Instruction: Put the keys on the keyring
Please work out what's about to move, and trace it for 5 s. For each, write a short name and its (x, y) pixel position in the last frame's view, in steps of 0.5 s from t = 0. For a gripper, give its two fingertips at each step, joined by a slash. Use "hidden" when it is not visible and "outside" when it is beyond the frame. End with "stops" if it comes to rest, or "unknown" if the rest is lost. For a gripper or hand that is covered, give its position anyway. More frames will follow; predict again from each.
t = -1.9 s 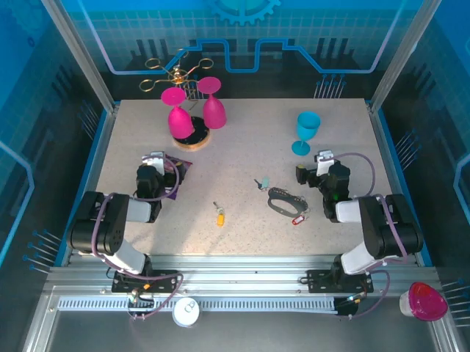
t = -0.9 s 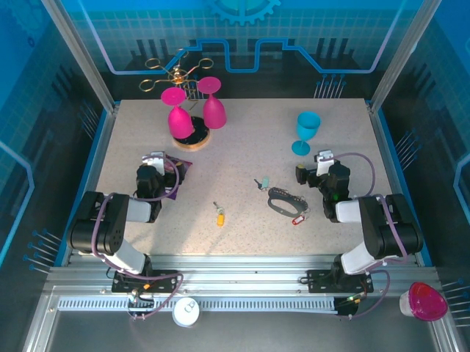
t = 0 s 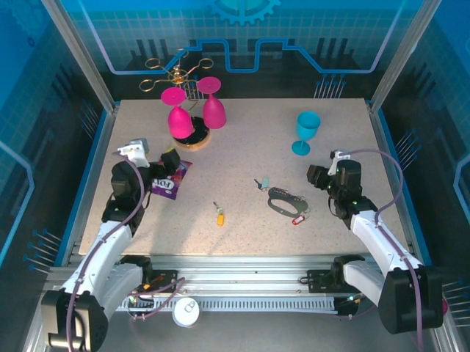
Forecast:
metal keyring plate with red tag: (287, 204) (287, 204) (283, 203) (279, 202) (268, 204) (252, 208) stops
robot's left gripper: (148, 151)/(173, 149) (217, 178)/(239, 182) (231, 194)/(253, 193) (231, 192)/(252, 189) (241, 201)/(261, 195) (228, 205)/(245, 198) (248, 204)/(259, 201) (248, 212)/(257, 214) (255, 214)/(259, 215) (256, 217)/(258, 217) (259, 213)/(259, 213)
robot's right gripper: (313, 167)/(326, 170) (295, 196)/(309, 200) (285, 205)/(299, 208) (281, 191)/(293, 193) (276, 202)/(290, 204) (264, 203)/(275, 203) (283, 195)/(295, 195) (286, 196)/(297, 196) (286, 198)/(298, 198) (287, 197)/(298, 198) (290, 193)/(301, 194)

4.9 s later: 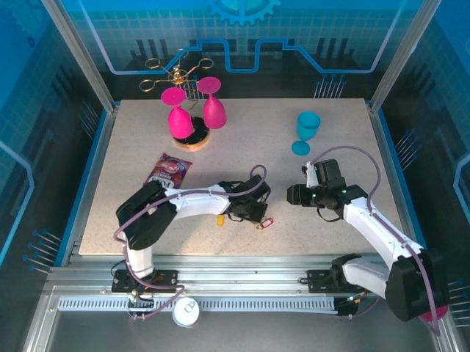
metal keyring plate with red tag: (253, 208) (256, 208) (254, 209) (256, 209) (258, 208) (258, 206) (257, 202) (255, 199) (252, 203) (250, 215) (249, 216)
key with green tag: hidden hidden (258, 180) (258, 180) (258, 179) (256, 182) (250, 190) (243, 197) (239, 202) hidden hidden
robot's left gripper: (258, 216)/(258, 216) (262, 209)/(262, 209) (261, 215)/(261, 215) (262, 215)/(264, 218) (265, 214)/(267, 217) (263, 212)/(263, 212) (261, 197)/(261, 197) (253, 184)/(253, 185) (247, 195)/(247, 196) (245, 207)/(245, 207) (246, 207)/(246, 207)
robot's right gripper: (289, 195)/(300, 196) (290, 190)/(301, 190) (290, 191)/(301, 192) (291, 191)/(301, 192) (291, 192)/(301, 192) (292, 192)/(302, 192) (281, 177)/(292, 172) (271, 181)/(278, 171) (262, 191)/(264, 182) (260, 206)/(261, 199) (255, 215)/(256, 208)

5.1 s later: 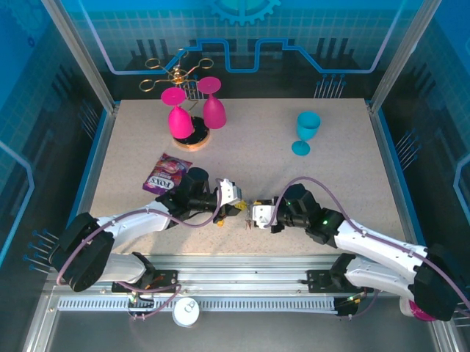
metal keyring plate with red tag: (248, 216) (247, 215) (249, 215) (249, 213) (247, 212) (251, 208) (253, 207) (251, 210) (249, 212) stops
robot's left gripper: (246, 207)/(246, 207) (246, 206)/(246, 206) (246, 206)/(246, 206) (241, 194)/(245, 210) (237, 188)/(242, 205) (245, 203)/(247, 210) (246, 206)/(248, 215) (233, 190)/(235, 198) (242, 196)/(243, 201) stops
robot's right gripper: (254, 215)/(254, 207) (251, 212)/(252, 205) (252, 207)/(252, 206) (254, 203)/(254, 203) (253, 201)/(253, 201) (249, 198)/(249, 197) (250, 194)/(250, 194) (254, 196)/(254, 195) (253, 198)/(253, 197) (248, 199)/(248, 198) (246, 200)/(246, 199)

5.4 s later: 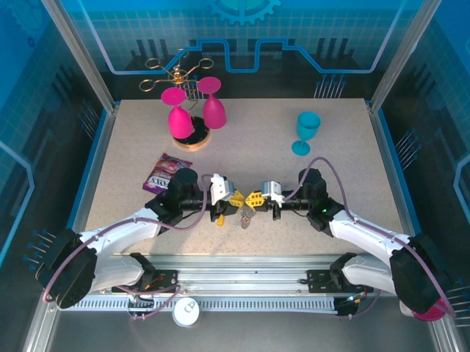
key with green tag: (250, 213) (245, 215) (243, 217) (242, 218) (242, 217) (242, 216) (241, 216) (240, 217) (240, 217) (235, 215) (240, 214)

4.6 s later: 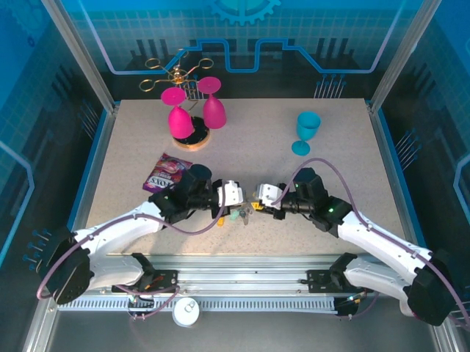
metal keyring plate with red tag: (245, 213) (244, 216) (244, 216) (244, 216) (246, 216) (246, 216) (244, 214) (245, 216) (248, 218) (247, 218) (234, 201)
key with green tag: (234, 215) (242, 214) (243, 214) (243, 214) (246, 214) (245, 214) (240, 215) (239, 219) (248, 218) (248, 216) (228, 206)
robot's left gripper: (244, 200)/(244, 200) (243, 204)/(243, 204) (243, 206)/(243, 206) (239, 198)/(240, 207) (243, 199)/(244, 207) (244, 204)/(244, 204) (243, 203)/(243, 203) (243, 207)/(243, 207) (243, 205)/(243, 208) (242, 206)/(242, 206) (232, 190)/(232, 190)
robot's right gripper: (253, 203)/(254, 196) (253, 206)/(254, 199) (248, 207)/(248, 203) (248, 207)/(248, 206) (247, 205)/(247, 204) (247, 204)/(247, 203) (251, 206)/(252, 198) (247, 209)/(248, 203) (246, 206)/(246, 206) (245, 209)/(246, 202) (262, 187)/(268, 180)

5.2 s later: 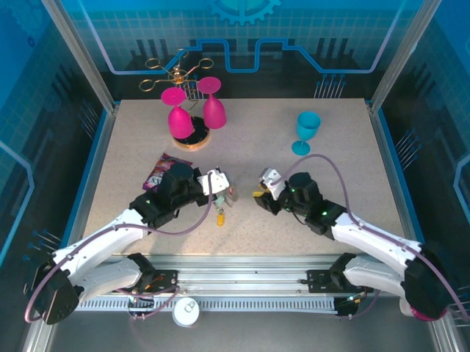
metal keyring plate with red tag: (229, 194) (208, 180) (208, 180) (207, 181) (208, 182) (209, 185) (211, 188) (213, 191) (224, 202) (232, 213) (236, 224)
key with green tag: (220, 202) hidden (203, 187) (203, 188) (204, 191) (205, 193) (206, 194) (207, 196) (219, 202) (232, 210) (243, 217)
key with yellow tag: (219, 215) (219, 215) (219, 215) (221, 215) (227, 215) (234, 216) (241, 218) (249, 220) (253, 211) (250, 209) (243, 213)
robot's left gripper: (221, 177)/(221, 177) (198, 167)/(198, 167) (198, 170)/(199, 170) (199, 170)/(199, 170) (200, 170)/(200, 171) (206, 176)/(206, 176) (207, 178)/(207, 178) (207, 179)/(208, 179) (212, 184)/(212, 184) (229, 207)/(229, 207) (232, 216)/(232, 216)
robot's right gripper: (254, 193)/(259, 186) (222, 212)/(230, 206) (218, 211)/(225, 207) (221, 212)/(224, 210) (226, 211)/(227, 210) (253, 214)/(253, 214) (252, 215)/(252, 215) (251, 217)/(253, 216) (254, 209)/(254, 208) (256, 200)/(256, 200) (247, 210)/(247, 209)

